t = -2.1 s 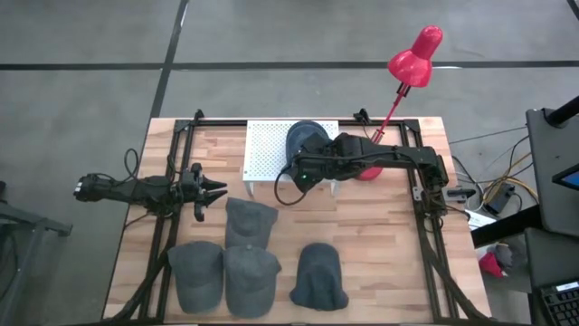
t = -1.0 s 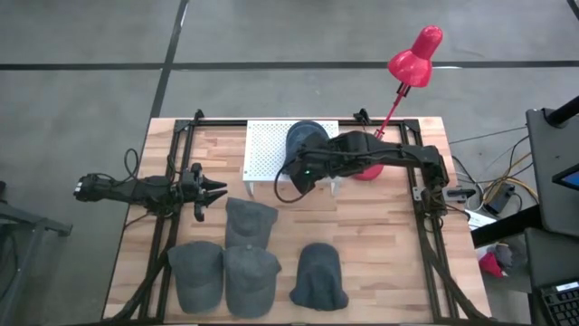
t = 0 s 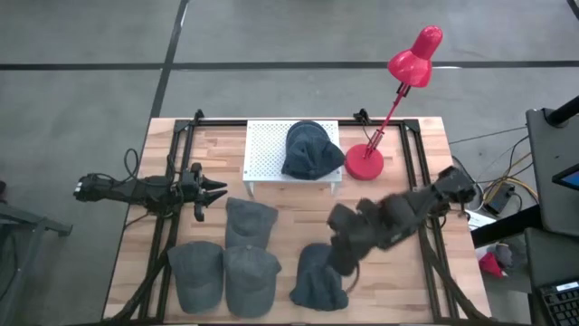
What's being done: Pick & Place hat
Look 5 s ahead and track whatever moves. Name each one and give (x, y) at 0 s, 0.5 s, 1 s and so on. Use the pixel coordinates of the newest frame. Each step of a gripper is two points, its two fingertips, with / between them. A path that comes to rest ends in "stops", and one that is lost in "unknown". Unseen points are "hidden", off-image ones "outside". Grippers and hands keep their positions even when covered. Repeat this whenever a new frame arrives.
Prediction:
dark blue baseball cap: (319, 278) (319, 278) (319, 278) (320, 278) (320, 278) (324, 280) (321, 284) (317, 254) (321, 183) (323, 127) (318, 127)
robot's right gripper: (336, 247)/(343, 236) (338, 284)/(346, 267) (331, 291)/(340, 275) (334, 292)/(342, 277) (333, 292)/(343, 279) (346, 284)/(350, 280) (342, 294)/(342, 293) (338, 258)/(338, 258) (344, 185)/(344, 185) (344, 139)/(344, 139) (333, 140)/(333, 140)

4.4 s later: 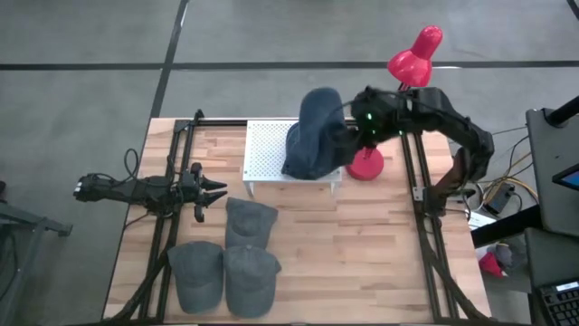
dark blue baseball cap: (324, 127) (319, 127) (315, 127) (310, 128) (312, 133) (313, 139) (316, 148) stops
robot's right gripper: (343, 144)/(344, 144) (335, 140)/(335, 140) (332, 137)/(332, 137) (330, 144)/(330, 144) (332, 140)/(332, 140) (334, 147)/(335, 147) (332, 144)/(337, 142) (324, 136)/(327, 135) (321, 125)/(324, 123) (337, 146)/(338, 143) (351, 160)/(352, 157)

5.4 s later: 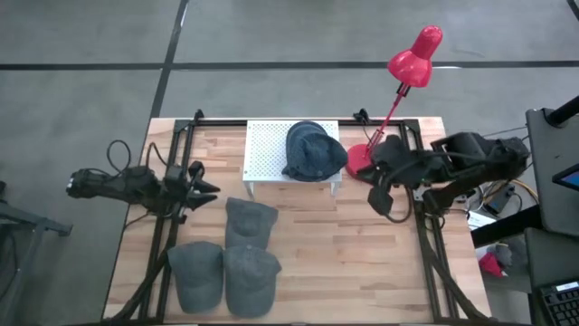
robot's left gripper: (225, 193)/(223, 199) (234, 202)/(234, 208) (245, 226)/(246, 231) (231, 258)/(234, 263) (207, 287)/(211, 290) (195, 278)/(201, 281) (201, 282)/(206, 286) (202, 282)/(207, 285) (192, 285)/(198, 287) (190, 275)/(197, 277) (190, 275)/(198, 278)
robot's right gripper: (355, 176)/(356, 174) (356, 185)/(356, 182) (361, 186)/(361, 184) (367, 188)/(367, 185) (365, 194)/(365, 192) stops

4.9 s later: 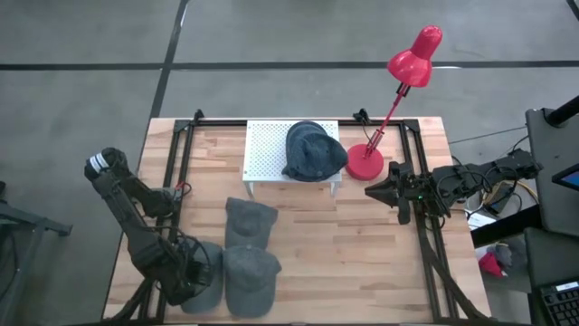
gray baseball cap: (199, 276) (199, 276) (200, 276) (198, 274) (195, 271) (193, 264) (202, 253) (228, 226) (246, 185) (253, 165) (260, 146)
robot's left gripper: (190, 275)/(198, 277) (186, 275)/(200, 278) (189, 269)/(203, 272) (191, 268)/(197, 270) (193, 267)/(193, 268) (185, 257)/(186, 257) (203, 246)/(203, 246) (228, 219)/(228, 219) (243, 168)/(243, 168) (247, 123)/(247, 123) (258, 126)/(258, 126)

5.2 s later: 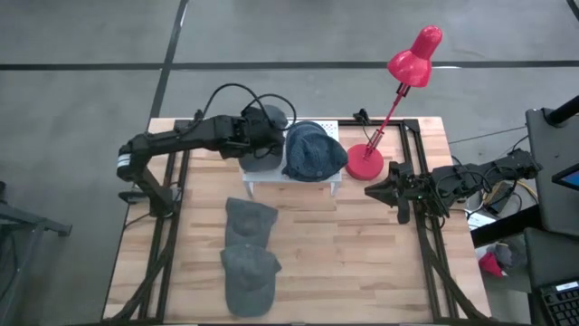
gray baseball cap: (263, 139) (264, 142) (265, 145) (264, 147) (263, 148) (263, 148) (264, 148) (264, 148) (264, 148) (257, 150) (247, 157)
robot's left gripper: (261, 129)/(261, 129) (264, 135)/(265, 135) (265, 137)/(265, 137) (262, 138)/(263, 138) (263, 138)/(264, 139) (263, 139)/(265, 140) (263, 140)/(265, 141) (262, 139)/(267, 141) (260, 136)/(269, 140) (258, 130)/(267, 135) (237, 137)/(247, 141)

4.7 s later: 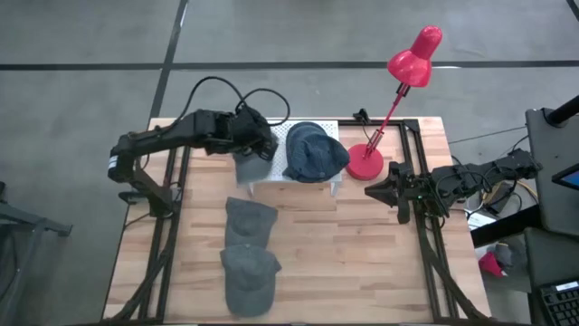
gray baseball cap: (253, 152) (242, 160) (231, 168) (222, 174) (222, 174) (222, 174) (222, 175) (225, 174) (224, 168) (218, 151) (207, 124)
robot's left gripper: (253, 132)/(262, 136) (231, 140)/(240, 143) (212, 162)/(221, 165) (201, 169)/(211, 170) (193, 171)/(202, 170) (192, 180)/(201, 179) (201, 183)/(210, 182) (208, 183)/(213, 182) (211, 173)/(211, 173) (199, 151)/(199, 151) (186, 128)/(186, 128)

